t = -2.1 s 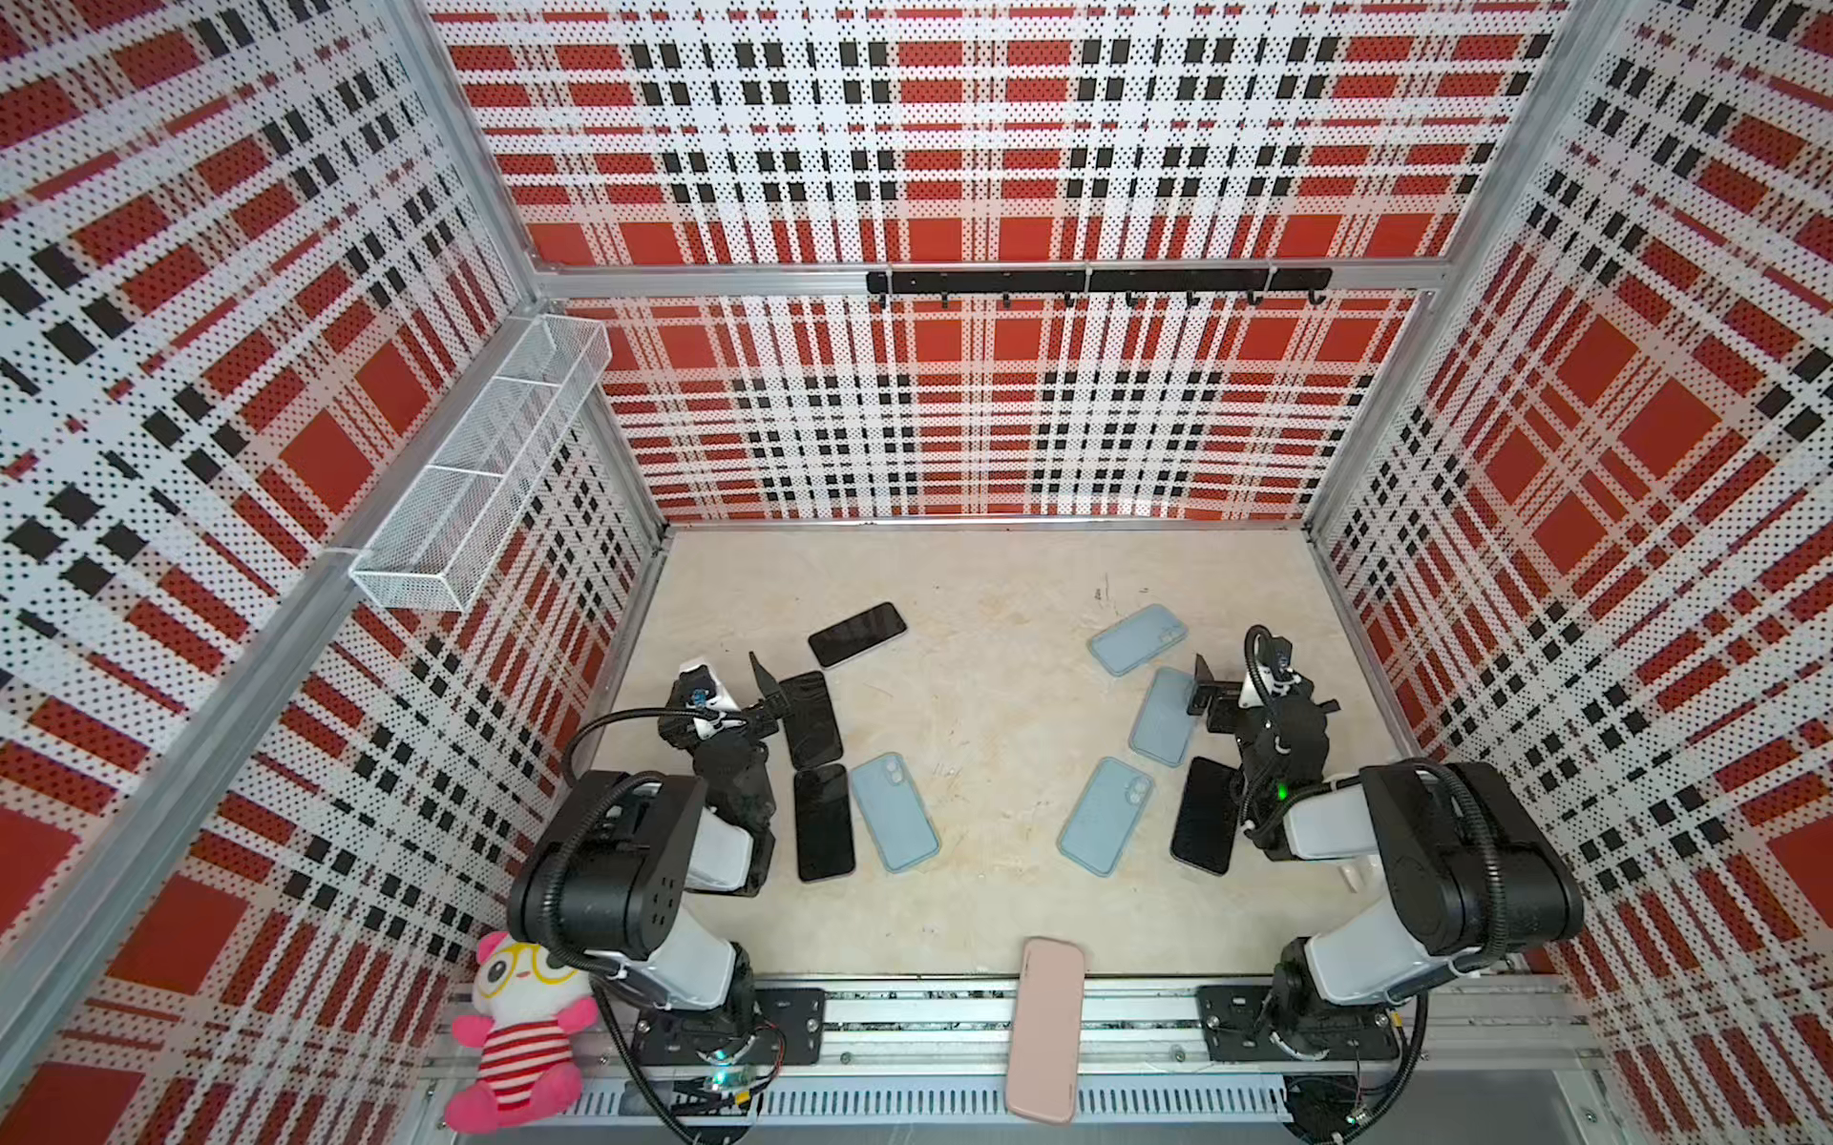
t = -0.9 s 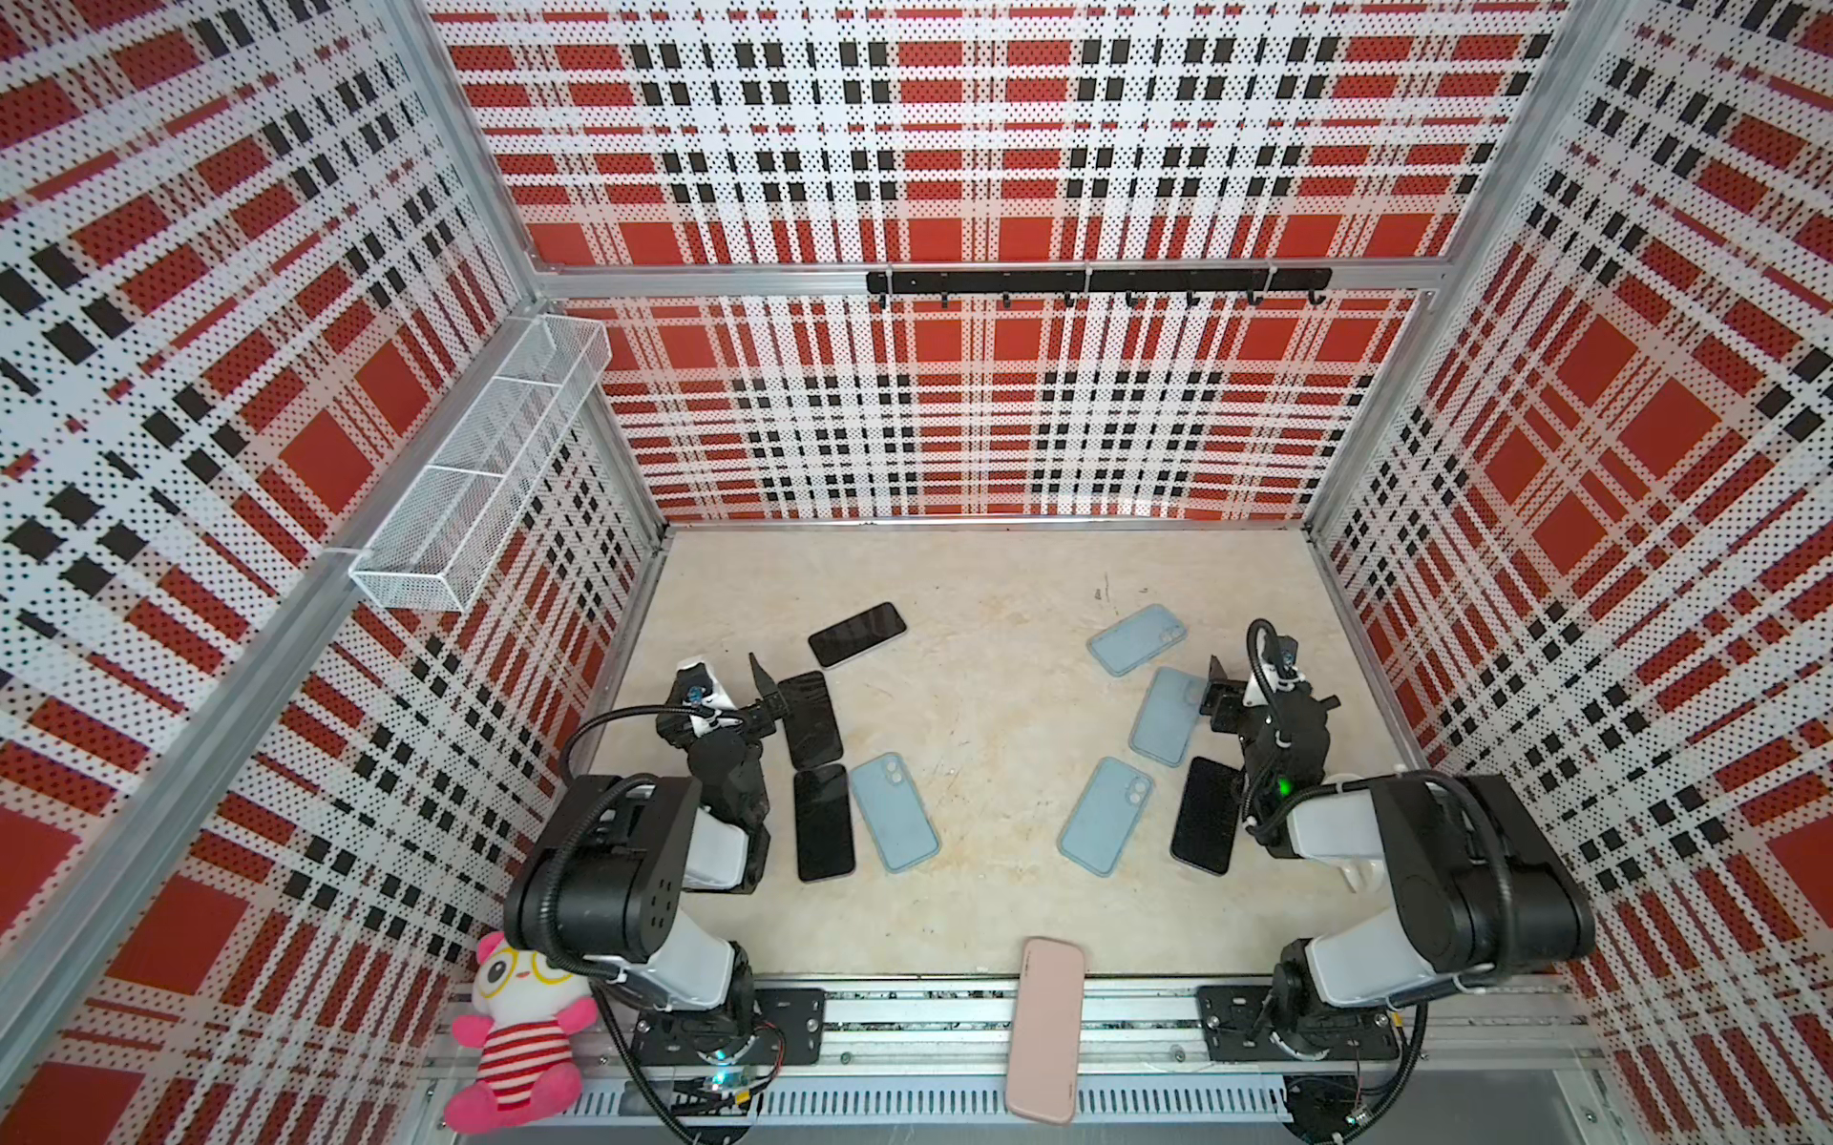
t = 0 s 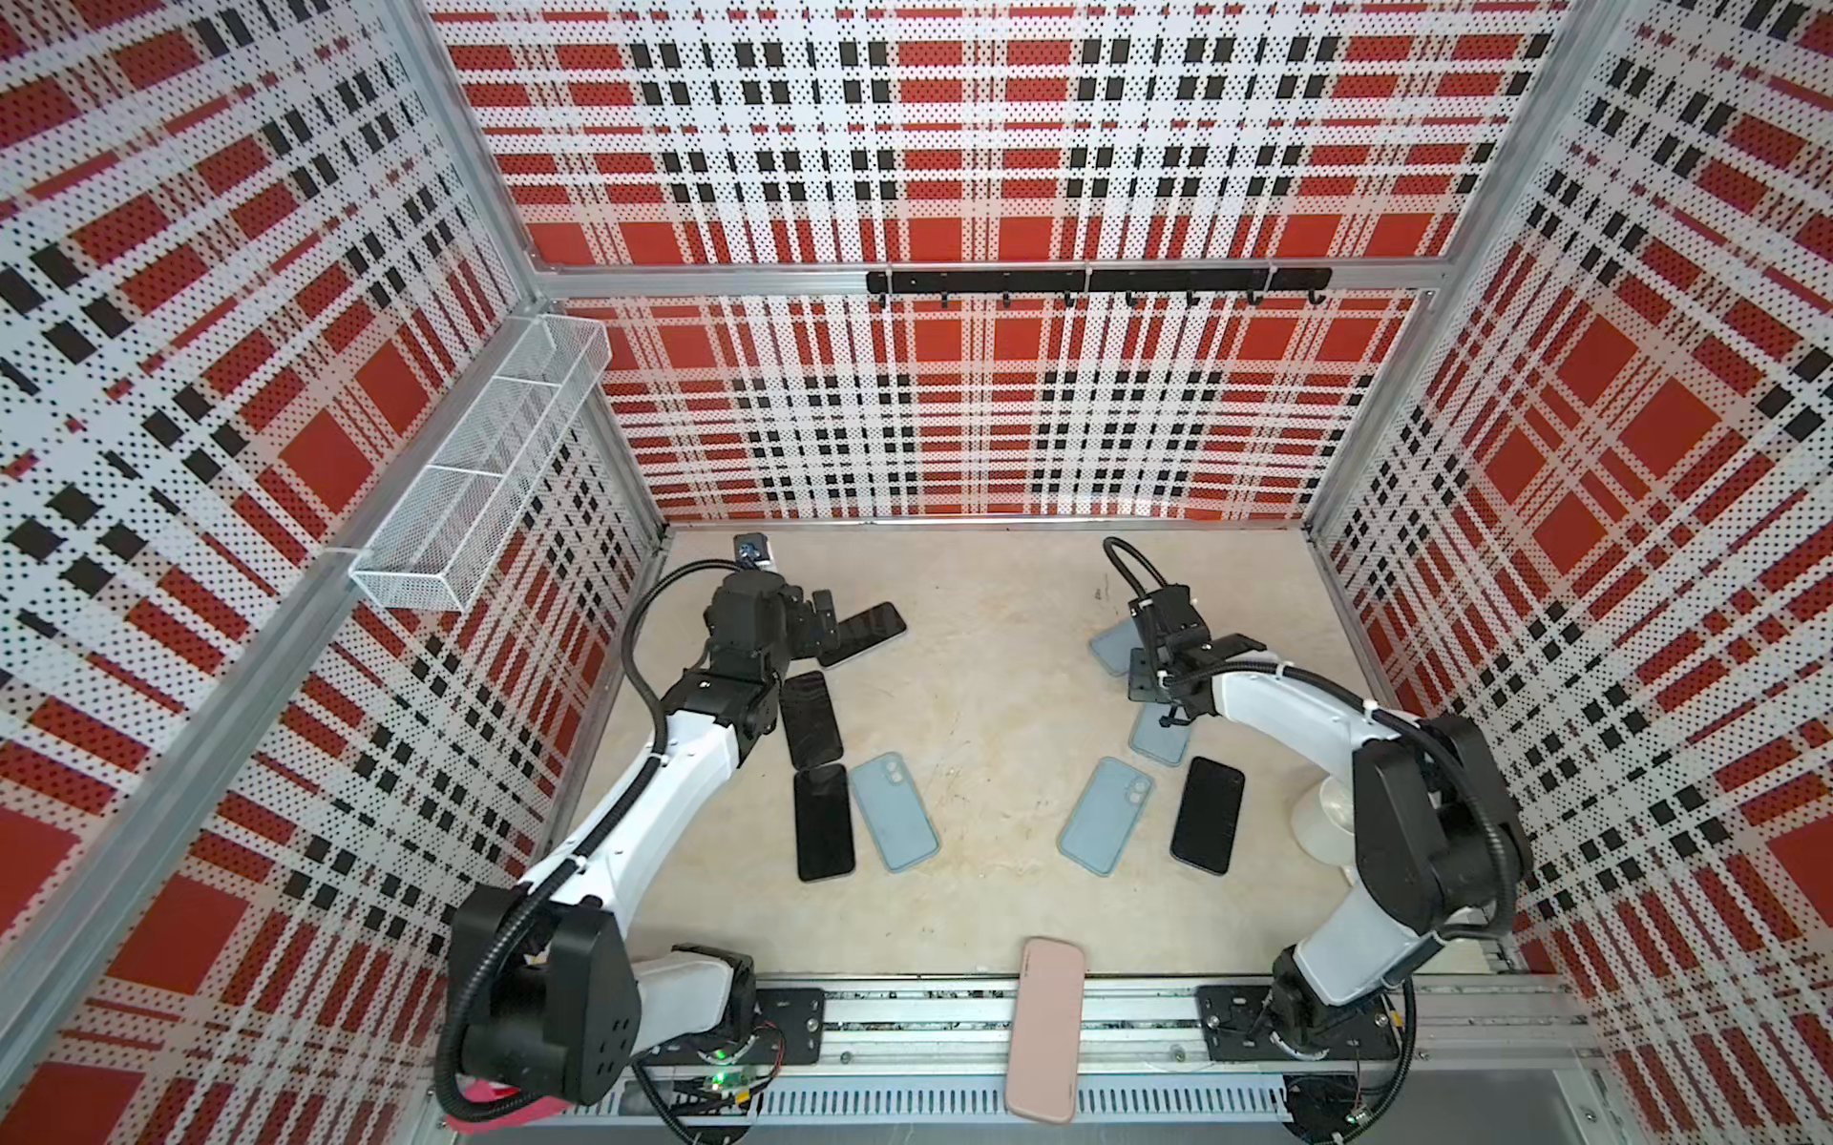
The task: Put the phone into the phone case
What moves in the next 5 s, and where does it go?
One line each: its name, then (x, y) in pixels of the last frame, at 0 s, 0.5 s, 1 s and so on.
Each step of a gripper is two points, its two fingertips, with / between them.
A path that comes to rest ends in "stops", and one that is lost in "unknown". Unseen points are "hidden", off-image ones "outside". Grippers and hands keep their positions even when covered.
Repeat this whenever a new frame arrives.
light blue phone case: (1166, 716) (1166, 718) (1171, 716) (1126, 684) (1070, 698) (1014, 713) stops
left gripper: (828, 635)/(825, 595) (833, 664)/(831, 615) (825, 664)/(819, 613) (819, 667)/(813, 615) (811, 677)/(803, 627) (802, 687)/(793, 638) (799, 700)/(815, 669) (786, 722)/(848, 713) (779, 733)/(856, 719) (782, 731)/(854, 716) (794, 716)/(857, 706)
right gripper: (1134, 696)/(1186, 707) (1126, 707)/(1180, 716) (1128, 716)/(1177, 718) (1105, 710)/(1097, 673) (1061, 724)/(1057, 684) (1017, 739)/(1017, 696) (1049, 735)/(1052, 697) (1092, 743)/(1082, 699) (1099, 750)/(1088, 704) (1106, 751)/(1095, 705) (1096, 751)/(1078, 705)

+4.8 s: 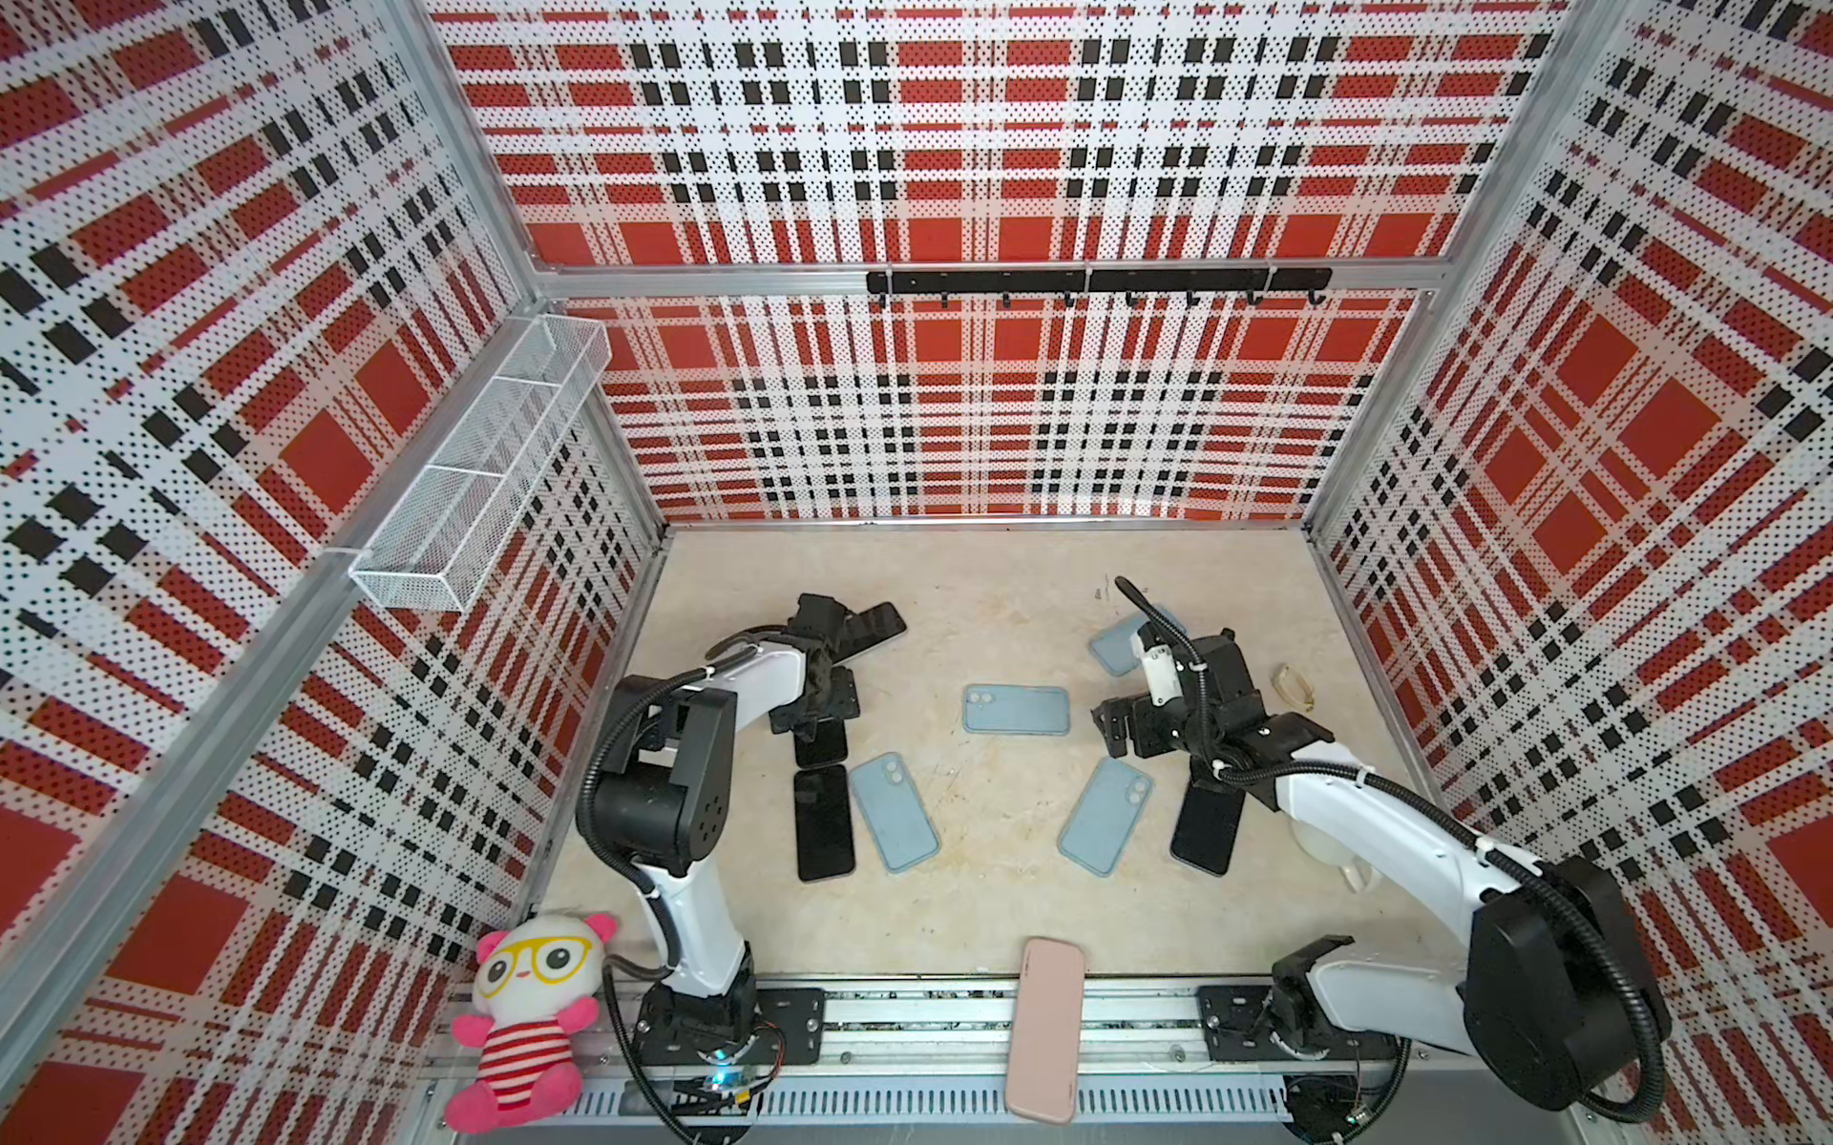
black phone: (819, 718) (835, 700) (885, 696) (897, 684) (905, 686) (927, 676) (1020, 629) (1065, 666) (1072, 686) (1063, 693) (1057, 696)
left gripper: (788, 727)/(851, 716) (804, 700)/(867, 691) (859, 704)/(894, 670) (868, 704)/(894, 661) (872, 702)/(898, 659) (881, 688)/(902, 642) (908, 617)/(902, 580) (943, 640)/(939, 601) (957, 674)/(955, 635) (959, 701)/(959, 664) (974, 713)/(974, 681)
right gripper: (1111, 753)/(1100, 707) (1074, 747)/(1046, 702) (985, 767)/(954, 718) (936, 767)/(899, 721) (945, 761)/(914, 713) (967, 736)/(943, 700) (1060, 687)/(1046, 656) (1101, 693)/(1101, 668) (1107, 694)/(1112, 671) (1097, 696)/(1103, 673) (1091, 698)/(1097, 676)

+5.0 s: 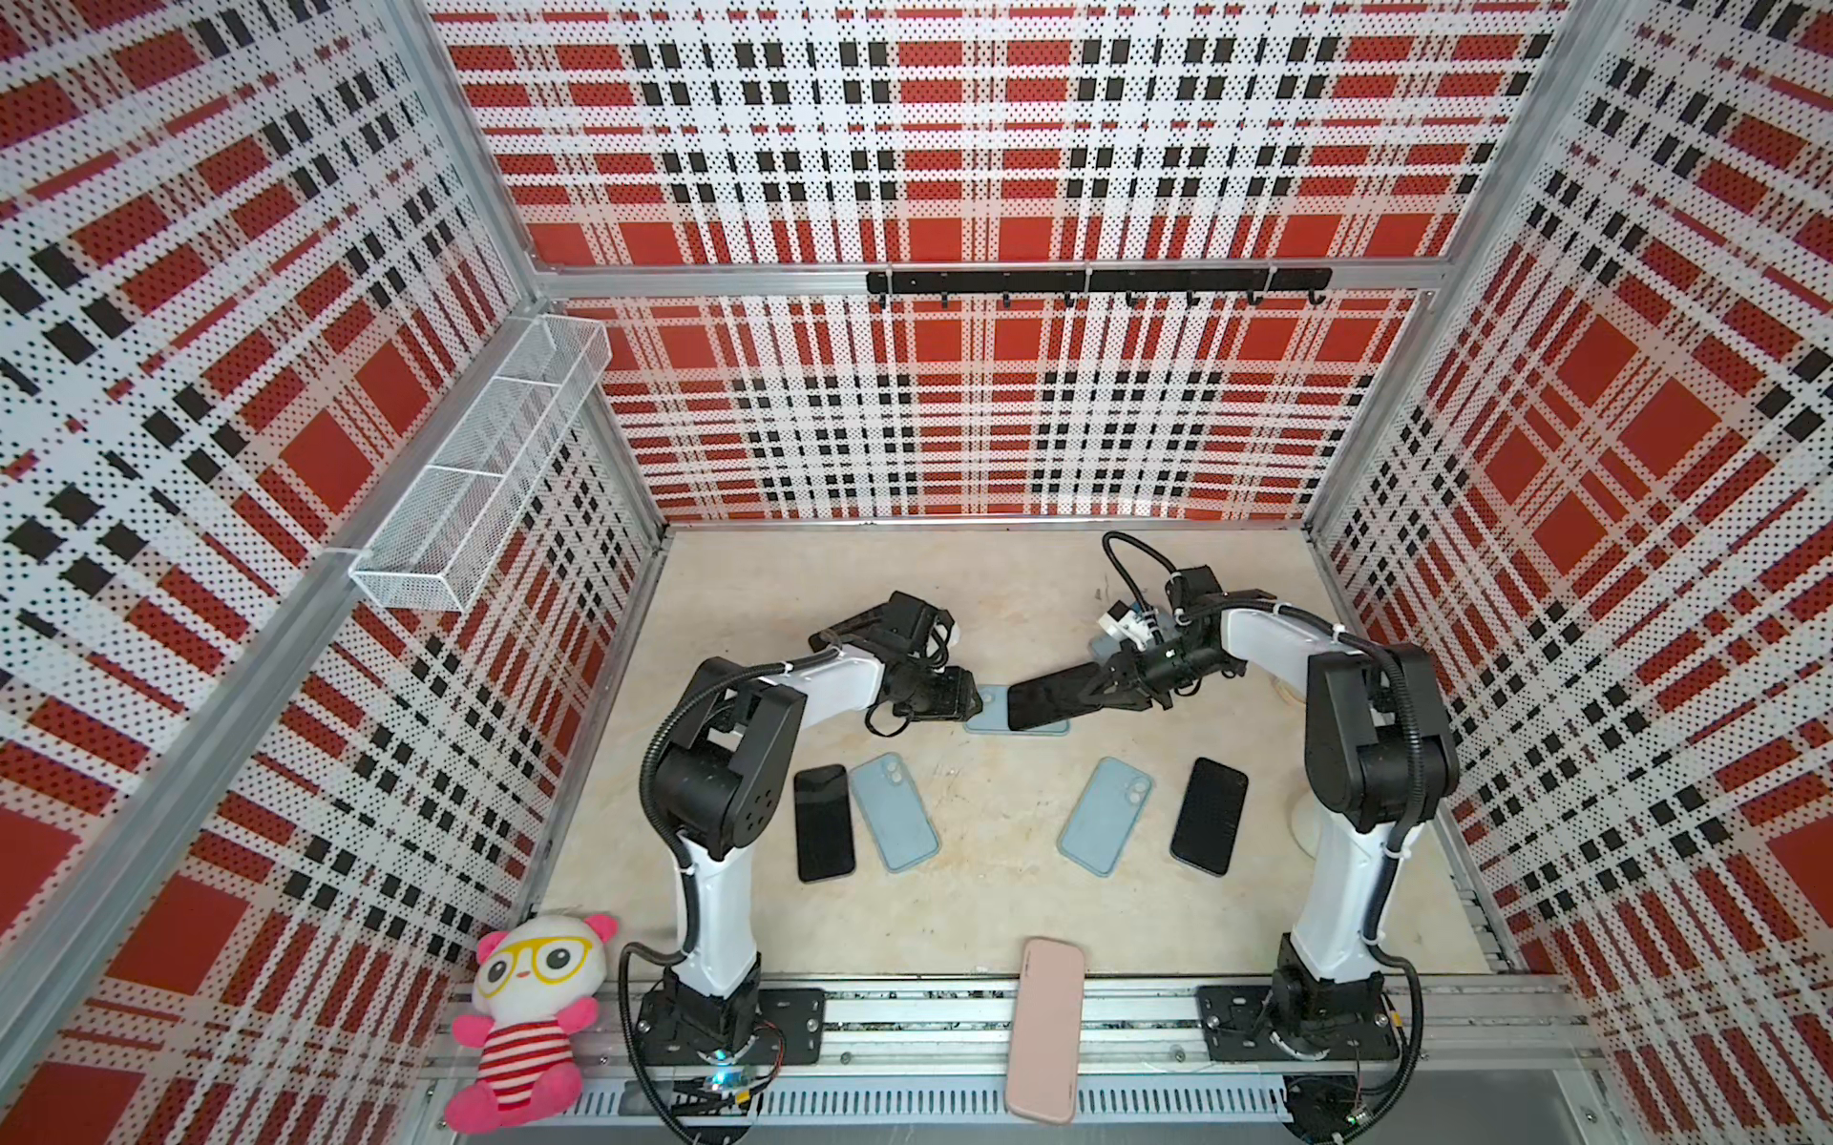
black phone: (1057, 696) (1045, 698) (1031, 702) (1019, 708) stops
right gripper: (1091, 698)/(1097, 676) (1088, 701)/(1094, 678) (1076, 709)/(1082, 685) (1059, 716)/(1065, 690) (1055, 717)/(1062, 691) (1051, 718)/(1060, 693) (1077, 733)/(1071, 707) (1080, 739)/(1077, 713) (1066, 741)/(1068, 716) stops

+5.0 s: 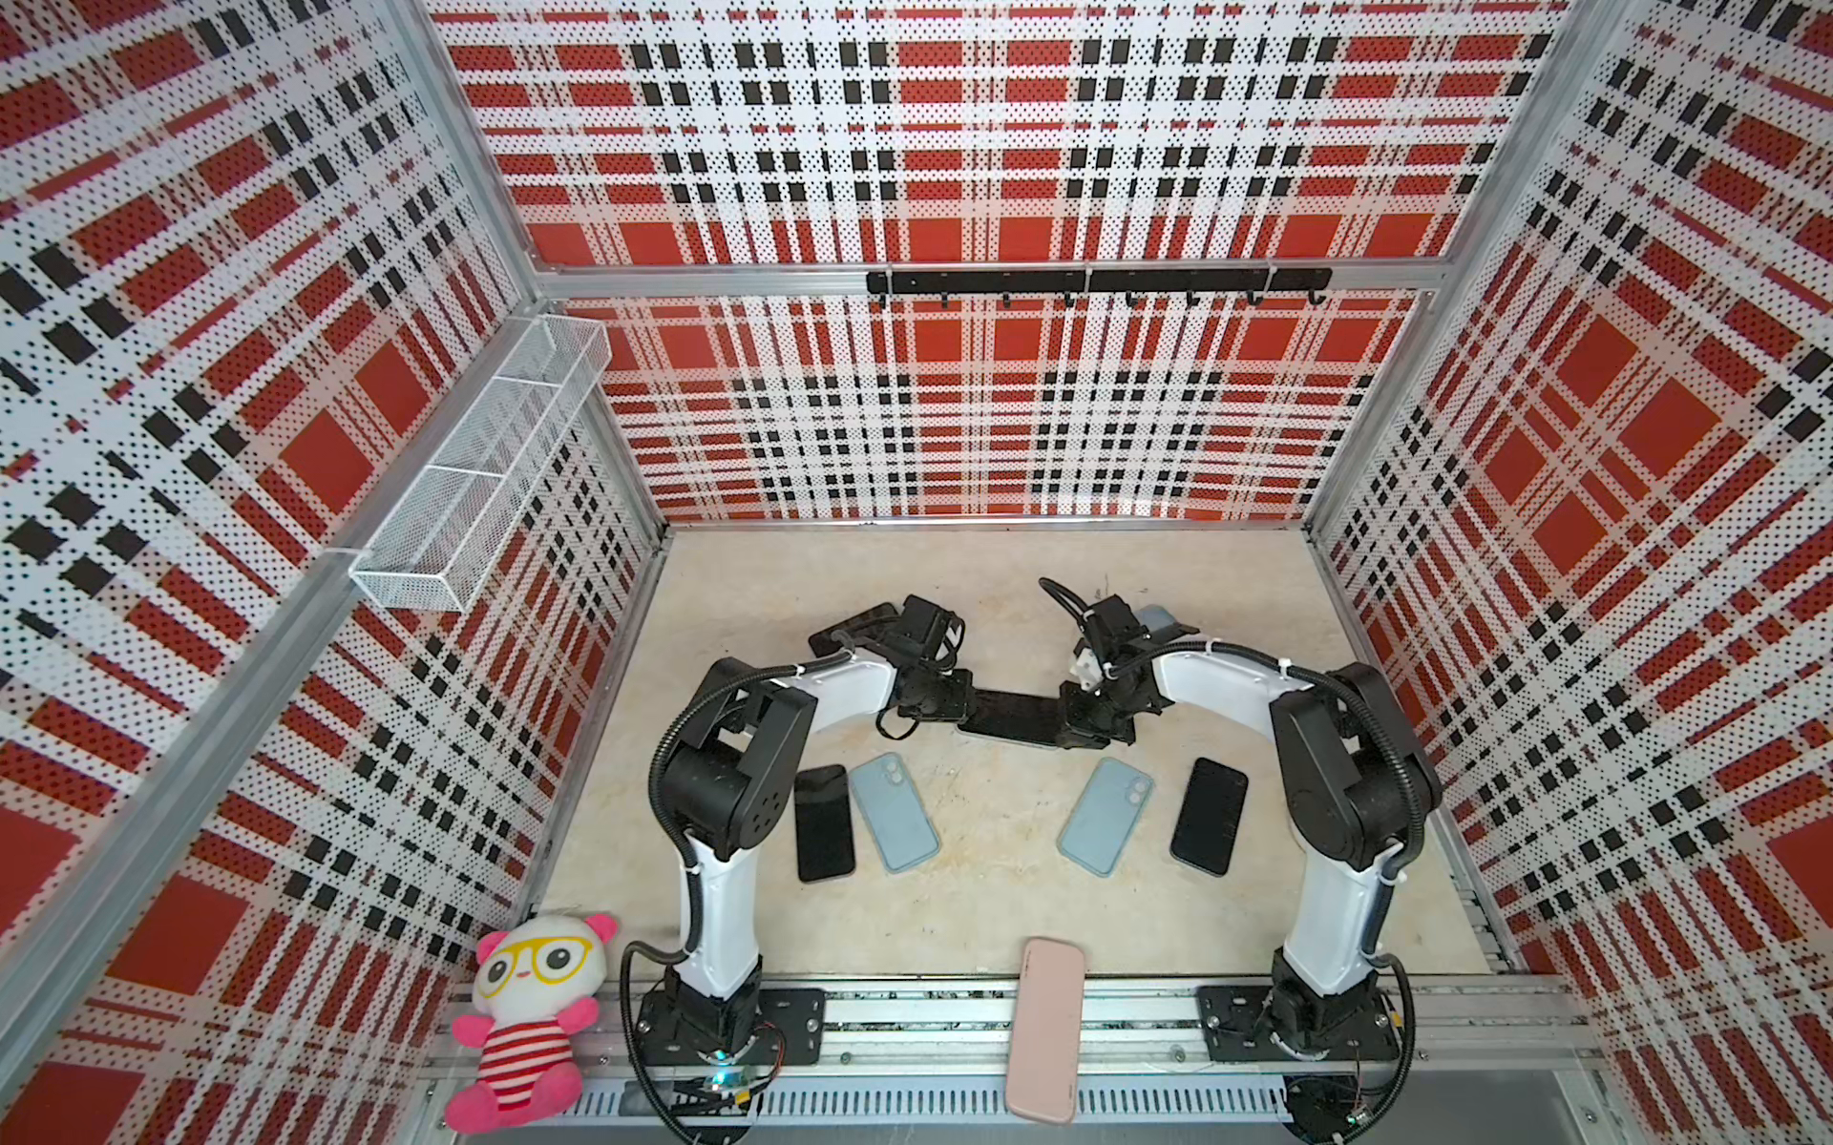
right gripper: (1060, 741)/(1066, 716) (1051, 741)/(1057, 716) (1042, 739)/(1048, 713) (1063, 718)/(1061, 694) stops

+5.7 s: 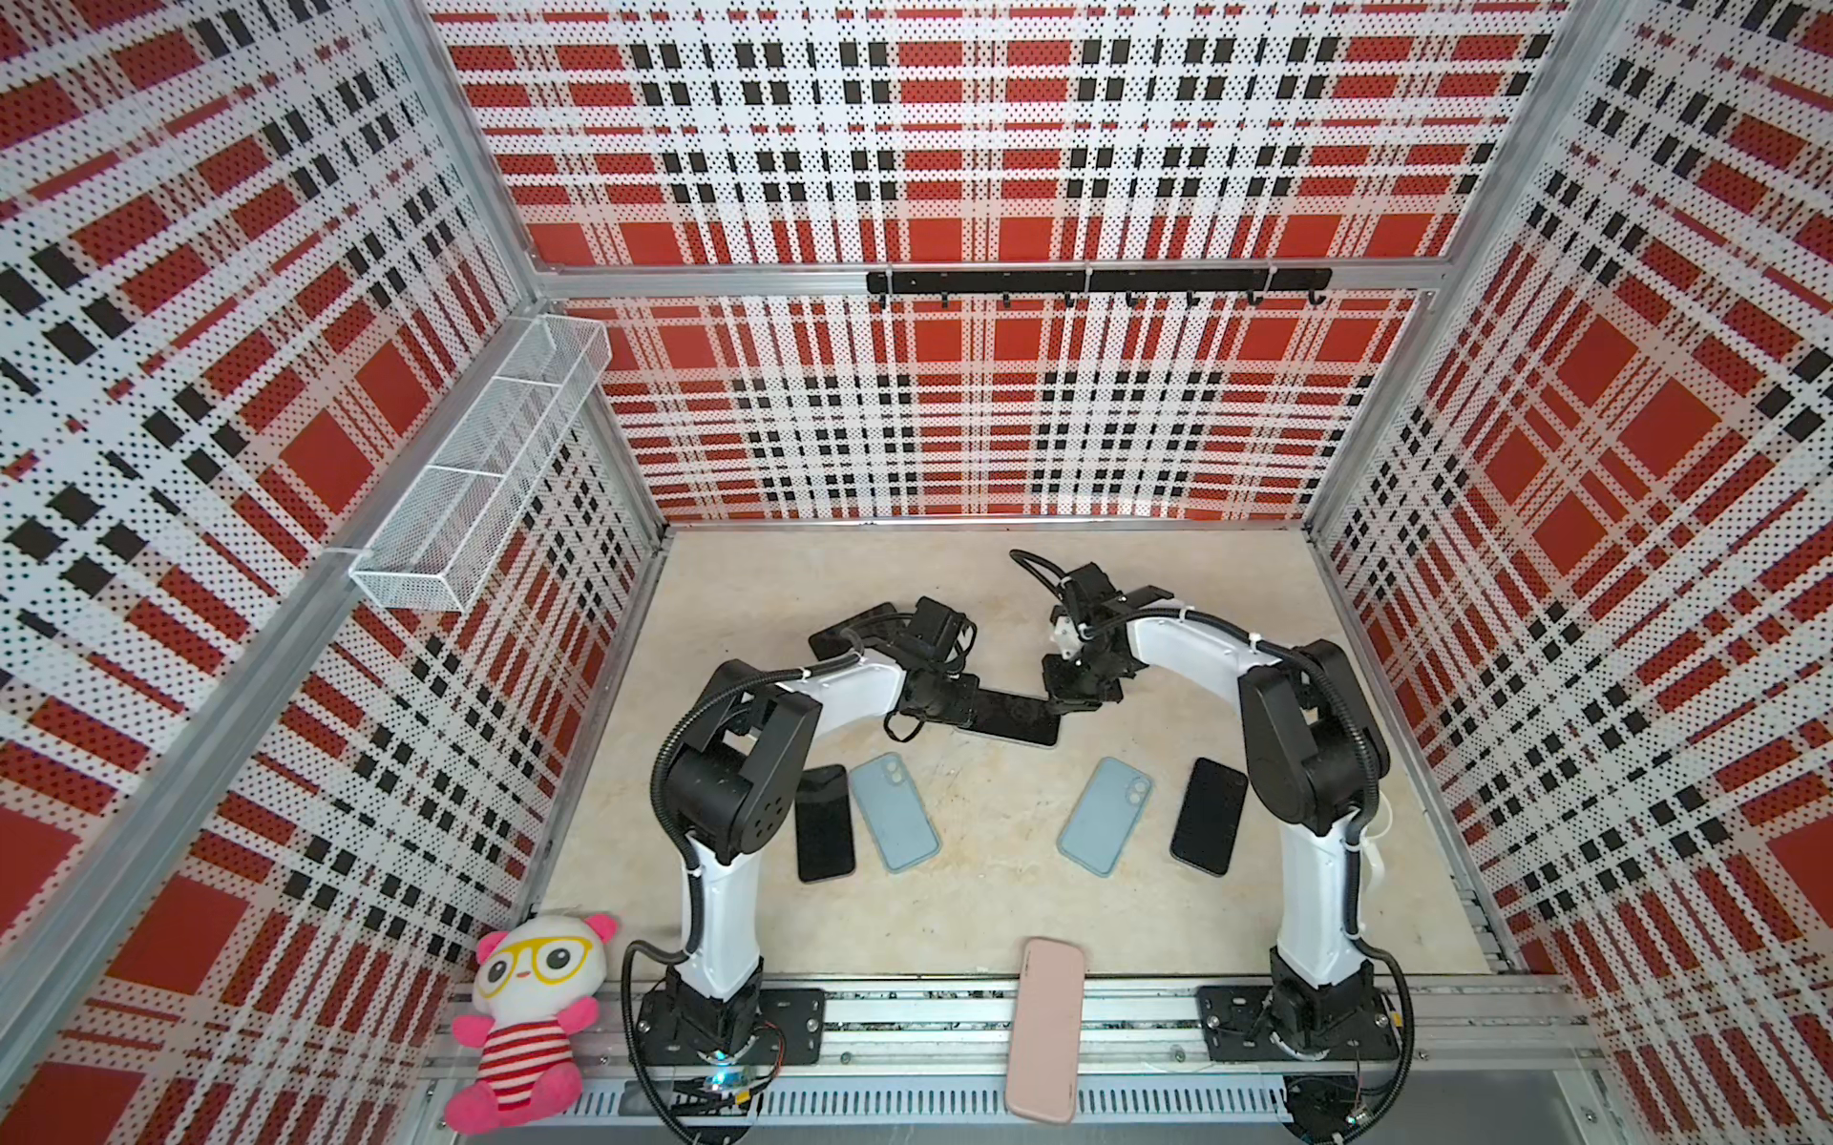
black phone: (1008, 716) (1008, 716) (1008, 716) (1008, 716) (1032, 697) (1036, 620) (1046, 599) stops
light blue phone case: (1008, 718) (1008, 718) (1008, 718) (1008, 718) (1032, 700) hidden hidden (1048, 598) stops
left gripper: (968, 721)/(977, 690) (944, 708)/(948, 673) (899, 686)/(900, 649) (897, 681)/(897, 644) (891, 638)/(883, 593) (884, 654)/(882, 613) (884, 658)/(882, 618) stops
right gripper: (1051, 713)/(1048, 687) (1036, 712)/(1036, 680) (1015, 740)/(1021, 692) (1014, 741)/(1020, 693) (1019, 720)/(1057, 685) (1008, 634)/(1062, 625) (1012, 622)/(1076, 617) (1105, 635)/(1142, 623) (1126, 654)/(1155, 631) (1128, 652)/(1156, 641) (1133, 654)/(1160, 645)

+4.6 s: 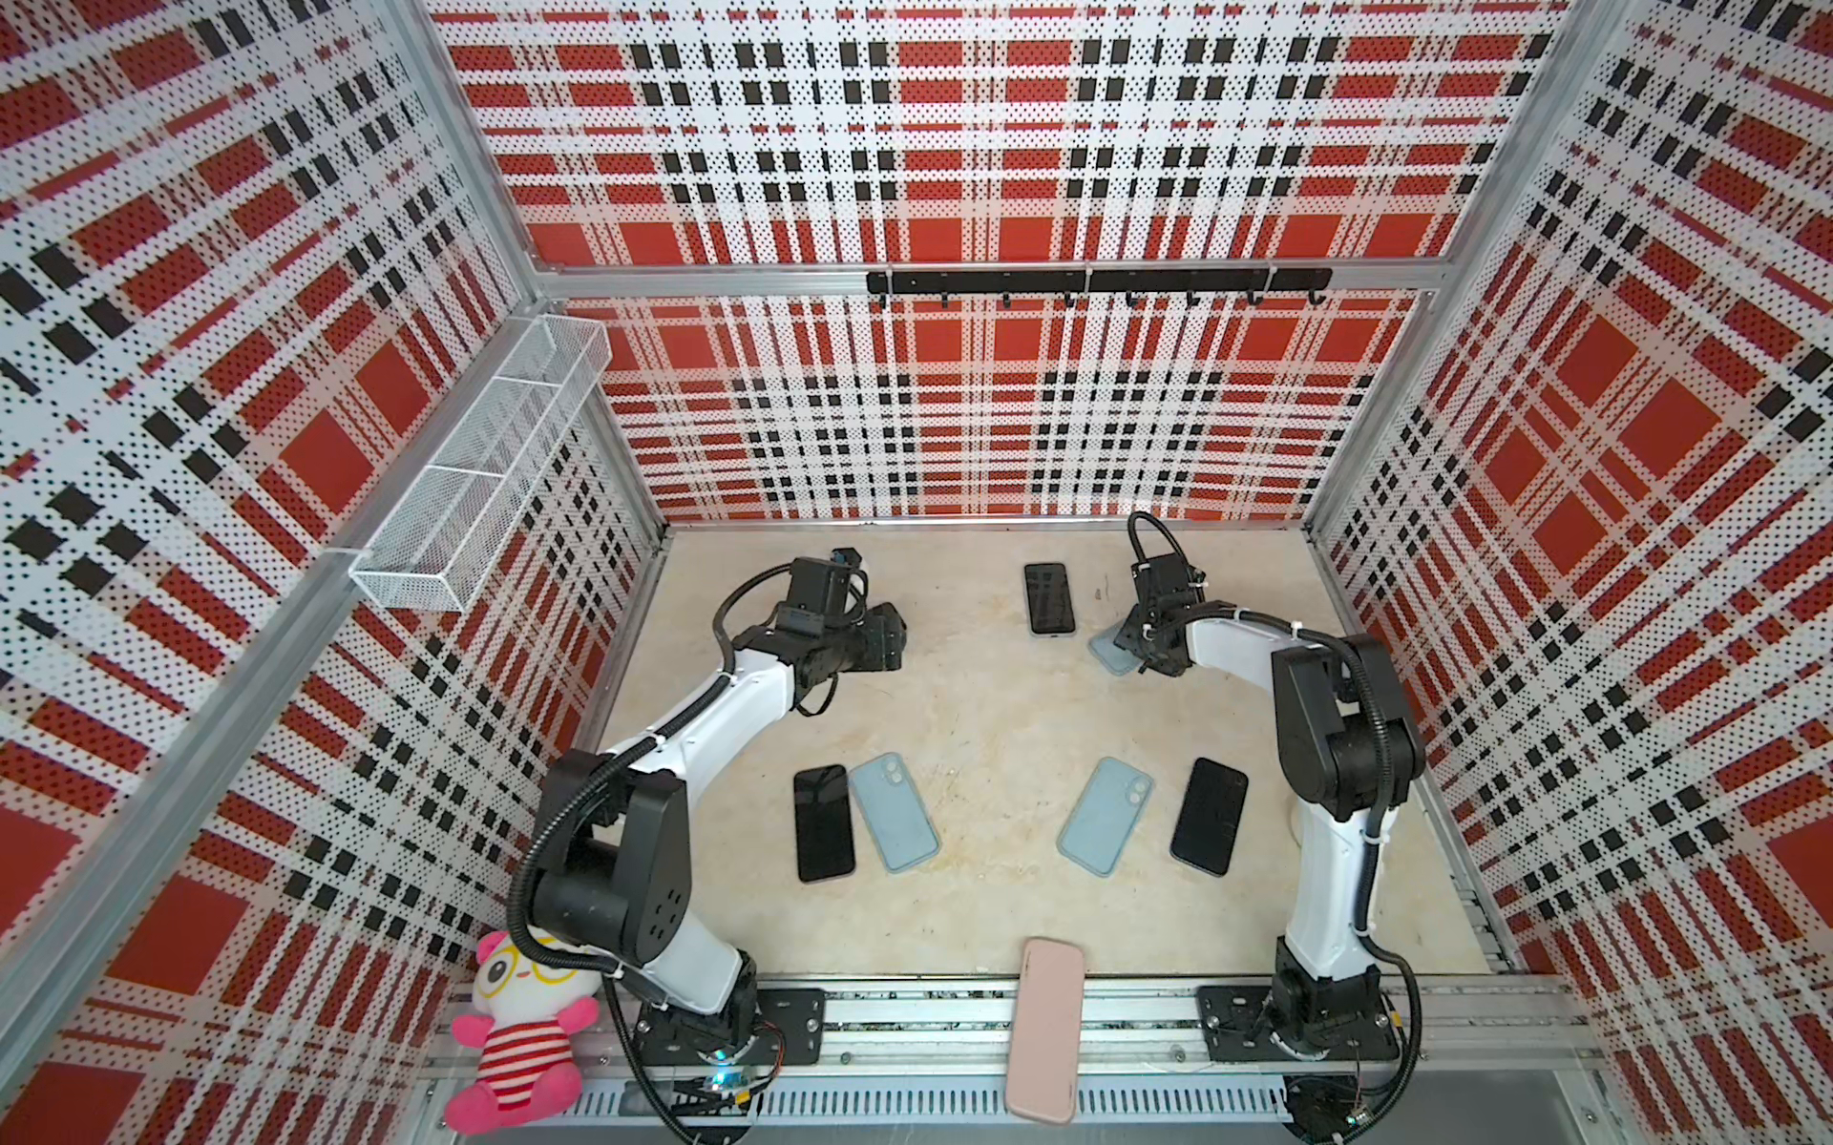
light blue phone case: (1137, 638) (1137, 642) (1113, 652) (1061, 670) (996, 719) stops
left gripper: (899, 664)/(897, 621) (896, 664)/(893, 621) (879, 659)/(875, 615) (849, 650)/(844, 604) (831, 647)/(825, 601) (833, 649)/(827, 604) (858, 695)/(853, 651) (812, 805)/(860, 776) (790, 845)/(862, 826) stops
right gripper: (1128, 650)/(1157, 644) (1134, 655)/(1161, 646) (1122, 666)/(1145, 649) (1086, 683)/(1103, 654) (1016, 701)/(1022, 678) (1021, 721)/(1027, 686) (1070, 707)/(1061, 662) (1091, 715)/(1084, 665) stops

